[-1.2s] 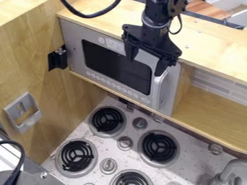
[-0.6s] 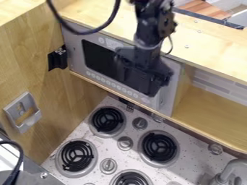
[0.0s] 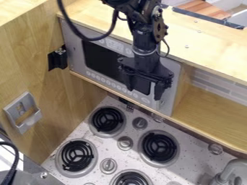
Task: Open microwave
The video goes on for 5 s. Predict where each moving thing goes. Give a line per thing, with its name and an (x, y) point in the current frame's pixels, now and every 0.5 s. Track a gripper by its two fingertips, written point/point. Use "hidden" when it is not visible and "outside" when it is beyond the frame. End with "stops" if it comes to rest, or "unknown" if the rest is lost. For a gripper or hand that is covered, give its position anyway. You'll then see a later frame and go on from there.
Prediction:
gray microwave door: (119, 67) (119, 67) (119, 67) (118, 67) (116, 70) (111, 74) (107, 77) (107, 77) (108, 77) stops
black robot gripper: (130, 91)/(157, 100) (138, 84)/(162, 94) (144, 81)/(165, 90) (149, 81)/(165, 88) (146, 87)/(158, 93) (129, 95)/(147, 102) (110, 102)/(137, 110) (111, 101)/(140, 109) (122, 96)/(151, 106) (133, 91)/(162, 104) (147, 88)/(176, 101)

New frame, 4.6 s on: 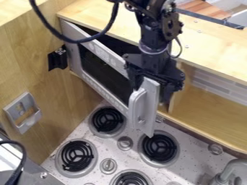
gray microwave door: (109, 76) (109, 76) (109, 76) (105, 79) (98, 83) (86, 88) (72, 93) (61, 95) (55, 97) (54, 97) (65, 94)
black robot gripper: (135, 90)/(164, 103) (150, 88)/(179, 100) (165, 86)/(194, 97) (146, 89)/(175, 100) (128, 91)/(157, 100) (105, 92)/(135, 100) (82, 95)/(111, 99) (70, 93)/(99, 95) (62, 91)/(91, 92) (61, 90)/(90, 92) (76, 87)/(105, 91)

